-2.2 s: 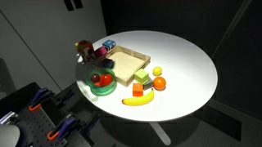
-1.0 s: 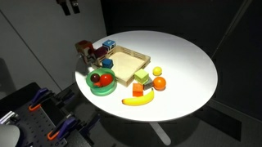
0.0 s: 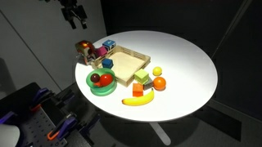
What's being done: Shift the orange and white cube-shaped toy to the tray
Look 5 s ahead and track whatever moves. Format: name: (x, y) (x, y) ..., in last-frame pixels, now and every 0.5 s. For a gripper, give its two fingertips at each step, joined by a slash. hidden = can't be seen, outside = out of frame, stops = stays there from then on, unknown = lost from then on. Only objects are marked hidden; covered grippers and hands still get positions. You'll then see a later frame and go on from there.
orange and white soft cube toy: (85, 48) (85, 48) (85, 48) (85, 48) (85, 48) (85, 48) (85, 48) (87, 50) (90, 54) (91, 56) (90, 56)
gripper: (85, 29)/(76, 29) (82, 31)/(72, 31) (82, 32)/(72, 31) (81, 36)/(70, 35) (78, 39)/(67, 39) (77, 42)/(65, 42) (74, 42)/(62, 42) (76, 45)/(63, 45) (81, 45)/(69, 45) (88, 44)/(76, 44) (94, 41)/(82, 41)

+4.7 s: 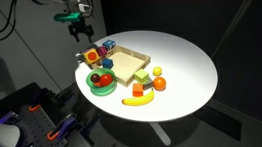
orange and white soft cube toy: (90, 56) (90, 56) (90, 56) (91, 57) (91, 55) (91, 51) (91, 46) (94, 42) (100, 39) (110, 36) (116, 44)
gripper: (91, 43)/(79, 42) (95, 42)/(83, 41) (95, 46)/(84, 45) (94, 52)/(84, 51) (92, 55)/(87, 54) (89, 53)/(88, 53) (88, 45)/(87, 45) (91, 38)/(91, 38) (95, 34)/(95, 34) (106, 32)/(105, 32) (115, 33)/(115, 32)

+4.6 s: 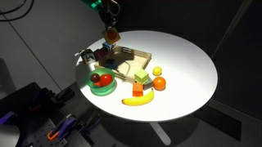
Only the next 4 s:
orange and white soft cube toy: (111, 36) (117, 46) (123, 56) (130, 59) (136, 59) stops
gripper: (108, 32)/(108, 32) (116, 34)/(116, 33) (117, 40)/(117, 40) (117, 41)/(111, 38) (112, 32)/(103, 28) (102, 30)/(93, 26) (91, 28)/(82, 25) (81, 23)/(72, 19) (77, 21)/(68, 16)

